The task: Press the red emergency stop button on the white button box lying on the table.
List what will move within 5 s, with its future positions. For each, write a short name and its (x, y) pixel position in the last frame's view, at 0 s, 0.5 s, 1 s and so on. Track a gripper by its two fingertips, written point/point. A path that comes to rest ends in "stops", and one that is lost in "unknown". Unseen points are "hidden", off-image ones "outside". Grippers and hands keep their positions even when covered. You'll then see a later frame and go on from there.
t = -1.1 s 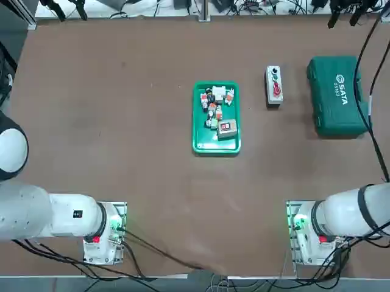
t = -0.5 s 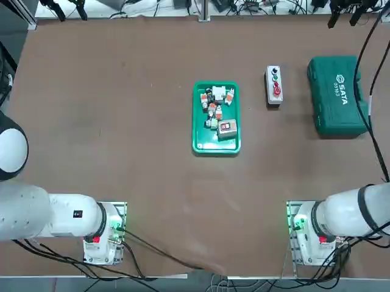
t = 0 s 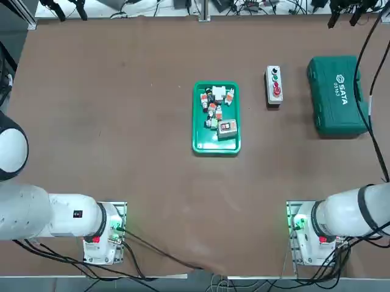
right gripper: (330, 27)/(352, 25) (328, 30)/(349, 27) (329, 34)/(339, 33) (326, 41)/(331, 41) (299, 58)/(303, 57) (282, 76)/(285, 76) (278, 86)/(281, 86) (277, 90)/(280, 90) (275, 91)/(279, 91) stops

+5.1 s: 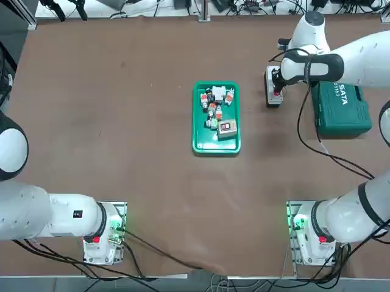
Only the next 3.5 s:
right gripper: (275, 92)/(278, 92) (279, 87)/(283, 87) (291, 61)/(296, 61) (303, 37)/(319, 38) (324, 23)/(346, 24) (329, 16)/(352, 16) (334, 20)/(357, 18) (337, 23)/(360, 21)

